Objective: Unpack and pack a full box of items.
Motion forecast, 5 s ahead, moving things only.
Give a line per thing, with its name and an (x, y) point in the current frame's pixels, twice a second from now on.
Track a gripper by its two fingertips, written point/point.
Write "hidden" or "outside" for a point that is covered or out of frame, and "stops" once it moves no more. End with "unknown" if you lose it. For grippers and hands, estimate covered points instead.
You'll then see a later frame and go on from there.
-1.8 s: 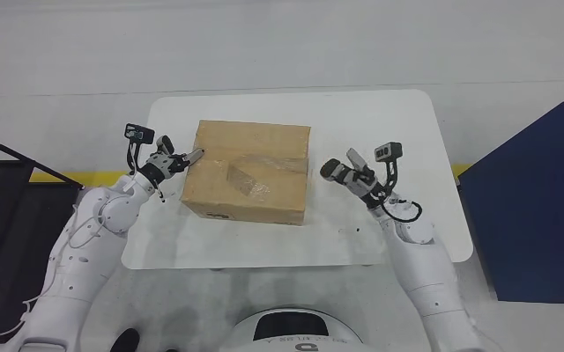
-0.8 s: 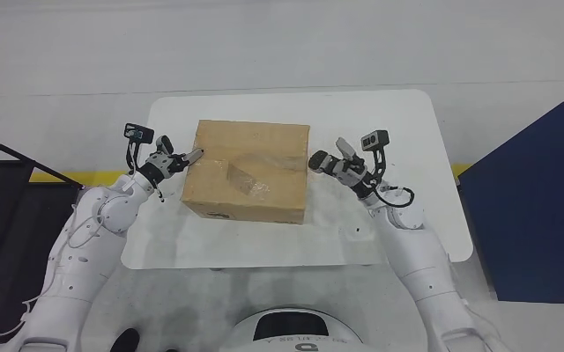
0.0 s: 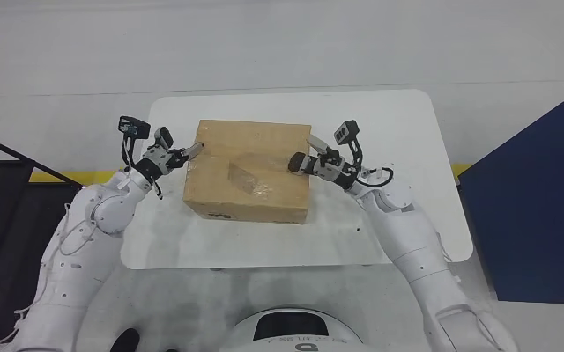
clear packing tape strip: (262, 171) (262, 171) (260, 172) (257, 173) (256, 173) (254, 167) (252, 153) (254, 146) (256, 149) stops
robot's left gripper: (169, 133)/(205, 148) (174, 131)/(213, 154) (174, 131)/(213, 154) (193, 135)/(233, 166) (202, 139)/(242, 174) (201, 138)/(244, 174) (140, 106)/(202, 129) (51, 122)/(116, 119) (113, 120)/(169, 132) (110, 121)/(164, 132) (101, 128)/(152, 136)
robot's right gripper: (307, 136)/(290, 161) (303, 135)/(288, 162) (299, 135)/(286, 161) (302, 136)/(283, 160) (295, 133)/(282, 162) (294, 132)/(281, 161) (297, 131)/(283, 160) (296, 129)/(282, 158) (296, 129)/(282, 158) (268, 129)/(263, 160) (235, 136)/(241, 166)

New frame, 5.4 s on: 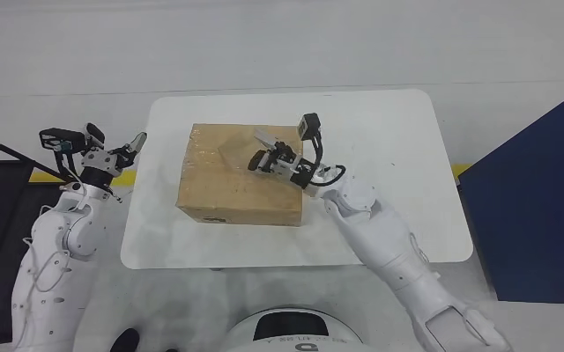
clear packing tape strip: (254, 152) (252, 154) (254, 156) (255, 158) (255, 164) (254, 171) (247, 173) (244, 173) (245, 172) (246, 171) (239, 169)
robot's left gripper: (93, 127)/(148, 136) (102, 107)/(161, 127) (124, 89)/(182, 121) (179, 93)/(222, 136) (212, 116)/(236, 164) (223, 138)/(242, 189) (188, 133)/(208, 179) (199, 155)/(217, 199) (209, 159)/(226, 202) (220, 181)/(221, 184) (178, 143)/(180, 145)
robot's right gripper: (255, 130)/(250, 157) (321, 128)/(296, 153) (302, 130)/(286, 158) stops

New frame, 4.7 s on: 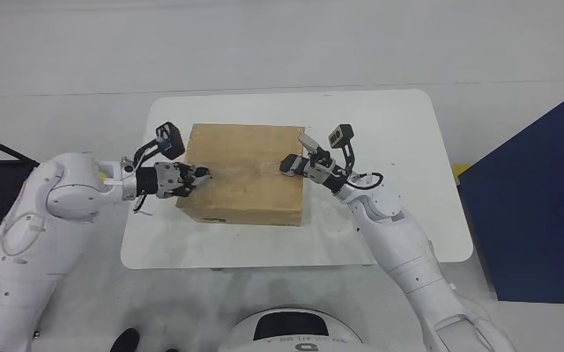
brown cardboard box: (242, 174) (234, 175) stops
clear packing tape strip: (246, 171) (234, 168) (229, 167) (229, 167) (229, 167) (229, 167) (229, 167) (229, 168) stops
robot's left gripper: (213, 177)/(213, 177) (160, 128)/(174, 138) (128, 123)/(153, 132) (124, 115)/(148, 124) (131, 131)/(143, 140) (151, 130)/(170, 149) (156, 132)/(172, 150) (169, 139)/(181, 155) (174, 145)/(174, 145) (170, 153)/(170, 154) (170, 157)/(170, 158)

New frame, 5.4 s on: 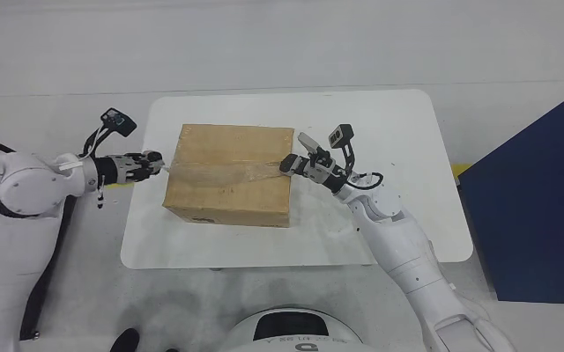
brown cardboard box: (231, 176) (231, 176) (231, 176) (231, 176) (231, 176) (231, 176) (231, 176) (230, 175) (234, 175) (242, 176) (243, 176)
clear packing tape strip: (227, 172) (227, 172) (228, 172) (228, 172) (228, 172) (228, 168) (227, 165) (229, 165) (234, 165) (242, 165) (243, 165)
robot's left gripper: (166, 163)/(166, 164) (162, 164)/(162, 164) (127, 148)/(153, 144) (137, 154)/(138, 151) (161, 174)/(157, 156) (164, 158)/(163, 158) (162, 155)/(162, 155) (167, 158)/(167, 158) (182, 161)/(183, 161) (193, 160)/(193, 160) (192, 160)/(193, 160)
robot's right gripper: (299, 133)/(282, 160) (299, 133)/(282, 160) (299, 133)/(282, 160) (299, 133)/(282, 160) (299, 133)/(282, 160) (299, 133)/(282, 160) (299, 133)/(282, 160) (344, 129)/(301, 148) (331, 132)/(297, 154) (316, 132)/(288, 160) (273, 131)/(275, 163)

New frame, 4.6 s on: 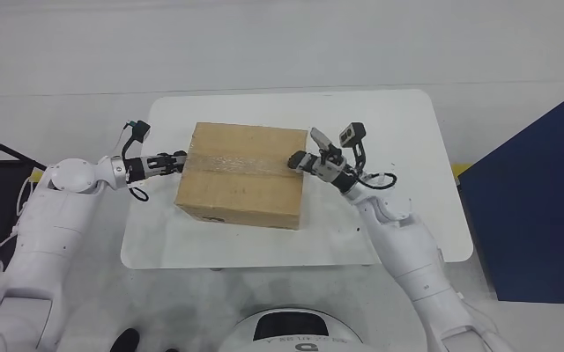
brown cardboard box: (243, 176) (243, 176) (243, 176) (243, 176) (245, 177) (255, 178) (260, 179) stops
clear packing tape strip: (243, 165) (243, 165) (243, 165) (243, 165) (246, 165) (255, 168) (260, 170) stops
robot's left gripper: (192, 160)/(193, 160) (192, 160)/(193, 160) (192, 160)/(193, 160) (192, 160)/(193, 160) (192, 160)/(193, 160) (207, 170)/(207, 170) (201, 164)/(201, 164) (204, 167)/(204, 167) stops
robot's right gripper: (312, 128)/(290, 156) (269, 131)/(272, 163) (244, 131)/(255, 164) (217, 132)/(238, 165) (200, 134)/(222, 166) (181, 129)/(210, 162) (187, 130)/(213, 164) (209, 140)/(231, 172) (244, 136)/(256, 170) (291, 131)/(289, 167) (337, 136)/(318, 161)

